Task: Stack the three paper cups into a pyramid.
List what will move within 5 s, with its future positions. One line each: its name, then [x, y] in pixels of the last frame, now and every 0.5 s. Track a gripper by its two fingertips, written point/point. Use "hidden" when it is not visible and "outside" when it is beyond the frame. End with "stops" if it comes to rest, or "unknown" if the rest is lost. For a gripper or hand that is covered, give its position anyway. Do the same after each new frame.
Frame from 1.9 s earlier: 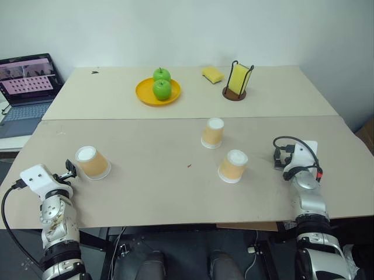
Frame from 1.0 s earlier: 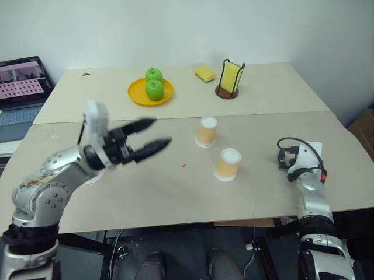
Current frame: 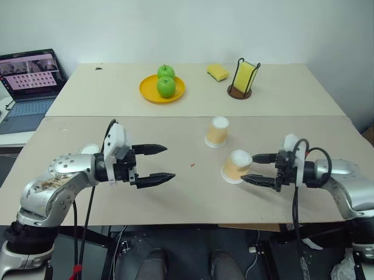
tan paper cup: [237, 167] [235, 166] [233, 162] [179, 148] [164, 150] [163, 151] [165, 147] [171, 146] stops
tan paper cup: [217, 132] [217, 132] [214, 132] [212, 132] [210, 131] hidden [206, 131] [211, 131] stops
tan paper cup: [97, 160] [97, 160] [94, 161] [92, 162] [89, 163] [88, 164] hidden [90, 162] stops
left gripper: [168, 149]/[176, 175] [167, 150]/[176, 176] [166, 154]/[175, 180] [165, 159]/[175, 186] [149, 164]/[164, 190] [131, 163]/[150, 185] [130, 157]/[150, 179] [137, 155]/[155, 176] [131, 156]/[152, 174] [134, 165]/[154, 182] [134, 164]/[155, 182]
right gripper: [247, 159]/[240, 177] [240, 150]/[232, 169] [237, 148]/[229, 164] [182, 131]/[178, 153] [163, 135]/[159, 154] [162, 136]/[157, 154] [172, 132]/[167, 150] [217, 121]/[205, 138] [236, 125]/[221, 131] [228, 126]/[213, 133] [221, 121]/[206, 128]

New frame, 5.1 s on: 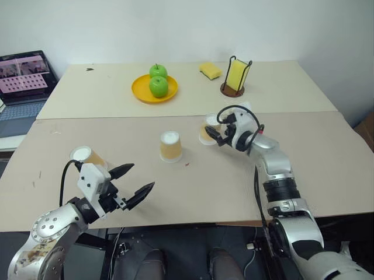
tan paper cup: [171, 146] [171, 146] [170, 146] [170, 146] [161, 148] stops
tan paper cup: [210, 130] [207, 129] [201, 137] [193, 146] [183, 152] [184, 151] [185, 151] stops
left gripper: [134, 164]/[155, 182] [134, 164]/[155, 182] [135, 165]/[156, 183] [137, 167]/[157, 185] [136, 164]/[156, 183] [136, 163]/[156, 181] [132, 162]/[154, 178] [127, 159]/[151, 174] [99, 155]/[130, 161] [60, 169]/[95, 167] [71, 163]/[100, 166]
right gripper: [219, 120]/[205, 127] [211, 117]/[196, 124] [203, 124]/[192, 131] [196, 132]/[183, 142] [186, 136]/[173, 149] [187, 136]/[173, 148] [189, 132]/[176, 145] [192, 126]/[179, 142] [192, 127]/[184, 151] [190, 131]/[186, 156] [196, 128]/[190, 152]

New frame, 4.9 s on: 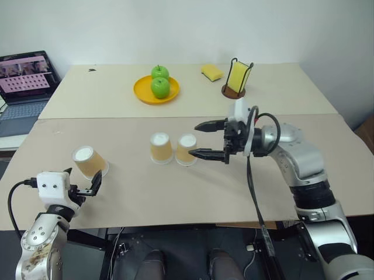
tan paper cup: [91, 163] [91, 163] [92, 163] [93, 163] [94, 163] [95, 163] [94, 163] [119, 97] [165, 110] [174, 121] [174, 125]
left gripper: [72, 168]/[101, 170] [70, 145]/[98, 149] [79, 142]/[105, 145] [81, 145]/[105, 147] [84, 142]/[107, 145] [84, 144]/[107, 147] [81, 147]/[104, 148] [108, 75]/[131, 82] [169, 89]/[179, 101] [183, 100]/[189, 114] [184, 104]/[189, 119]
right gripper: [194, 128]/[188, 152] [203, 129]/[195, 150] [205, 128]/[196, 149] [206, 128]/[197, 149] [207, 127]/[197, 148] [207, 128]/[197, 148] [207, 128]/[198, 148] [209, 125]/[198, 145] [220, 128]/[206, 146] [225, 127]/[209, 145] [227, 125]/[211, 143]

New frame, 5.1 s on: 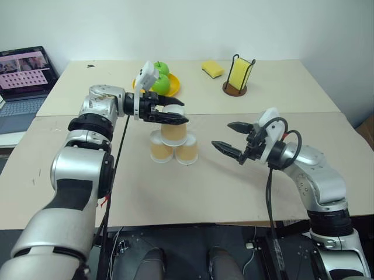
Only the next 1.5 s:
left gripper: [185, 104]/[189, 120] [175, 90]/[180, 107] [142, 77]/[152, 89] [105, 79]/[125, 83]

